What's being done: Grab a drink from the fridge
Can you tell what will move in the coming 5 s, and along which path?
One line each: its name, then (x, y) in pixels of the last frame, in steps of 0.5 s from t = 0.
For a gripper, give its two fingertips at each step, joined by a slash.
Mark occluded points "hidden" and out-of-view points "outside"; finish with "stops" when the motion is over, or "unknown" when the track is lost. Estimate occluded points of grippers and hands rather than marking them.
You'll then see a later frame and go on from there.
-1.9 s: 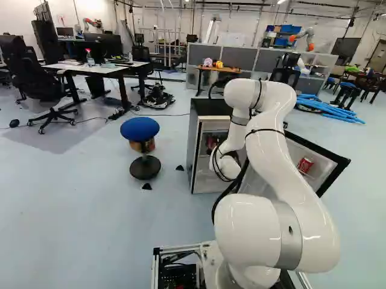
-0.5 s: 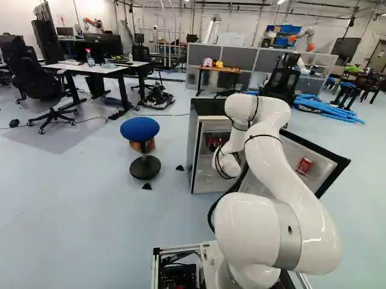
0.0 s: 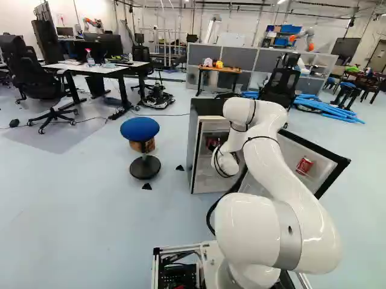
robot's right gripper: (211, 143)/(228, 144) (210, 143)/(226, 144) (210, 144)/(226, 145) (211, 143)/(224, 144) (213, 143)/(222, 144) (213, 143)/(221, 144) (213, 143)/(222, 144) (213, 143)/(221, 144) (212, 142)/(221, 143) stops

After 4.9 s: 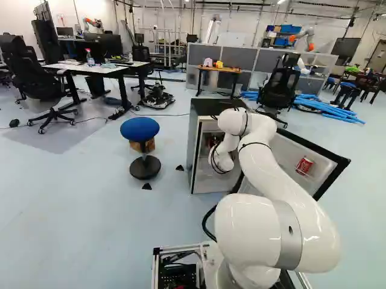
robot's right gripper: (212, 140)/(220, 141) (210, 139)/(218, 140) (210, 138)/(218, 139) (211, 138)/(217, 138) (212, 139)/(217, 140) (212, 143)/(218, 143) (213, 143)/(219, 144) (215, 143)/(221, 144) (216, 144)/(223, 144) stops

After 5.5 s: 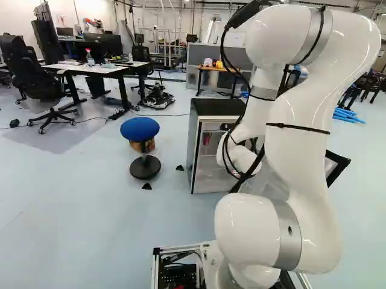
robot's right gripper: (220, 140)/(228, 141) (221, 136)/(229, 137) (222, 135)/(230, 135) (223, 133)/(231, 134) (223, 131)/(232, 131) (223, 127)/(231, 127) (222, 121)/(230, 122) (222, 118)/(230, 118) (222, 115)/(230, 116) (223, 113)/(231, 113) (223, 110)/(231, 111)

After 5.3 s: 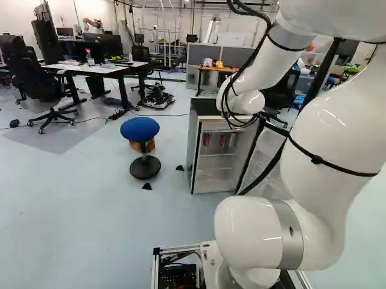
robot's right gripper: (222, 106)/(230, 106) (220, 104)/(228, 104) (219, 102)/(226, 102) (217, 99)/(224, 100) (216, 96)/(223, 96) (214, 92)/(221, 93) (213, 96)/(220, 96) (213, 98)/(220, 98) (213, 98)/(220, 99) (213, 100)/(219, 101) (210, 100)/(222, 101)

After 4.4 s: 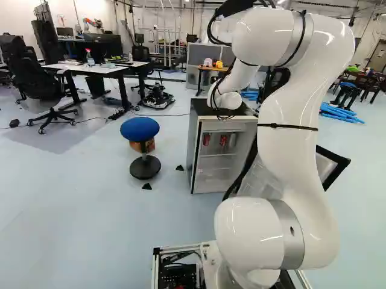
robot's right gripper: (213, 100)/(219, 101) (212, 100)/(221, 101) (207, 100)/(227, 101) (210, 104)/(230, 105) (215, 107)/(236, 108) (223, 106)/(245, 107) (231, 107)/(256, 110) (241, 112)/(267, 114) (251, 113)/(279, 115) (261, 115)/(291, 117) (269, 124)/(299, 129)

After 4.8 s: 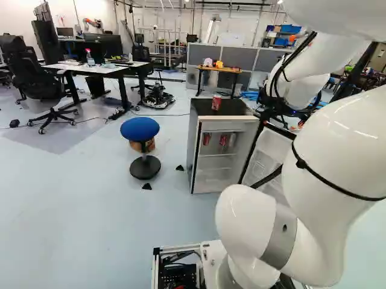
robot's right gripper: (266, 121)/(296, 125) (272, 127)/(303, 134) (274, 127)/(303, 139) (278, 126)/(306, 139) (284, 124)/(311, 136) (288, 123)/(314, 136) (291, 124)/(316, 136) (293, 124)/(318, 137) (292, 127)/(316, 139) (289, 132)/(313, 145) (288, 134)/(311, 147)

